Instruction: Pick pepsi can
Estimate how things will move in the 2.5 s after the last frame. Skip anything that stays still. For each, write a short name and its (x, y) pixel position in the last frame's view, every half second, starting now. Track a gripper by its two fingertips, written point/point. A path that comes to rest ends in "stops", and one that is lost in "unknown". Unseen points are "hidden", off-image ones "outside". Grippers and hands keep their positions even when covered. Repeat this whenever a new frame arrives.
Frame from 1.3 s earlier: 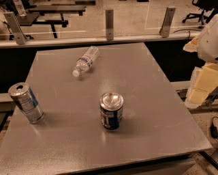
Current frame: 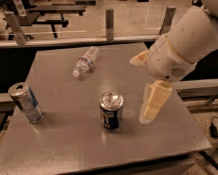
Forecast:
dark blue Pepsi can: (111, 111) (111, 111) (111, 111) (111, 110) (111, 105) (110, 101)
robot gripper: (131, 62)/(143, 121) (119, 71)/(131, 124) (108, 80)/(119, 127) (100, 90)/(109, 125) (99, 90)/(106, 116) (98, 86)/(106, 111)

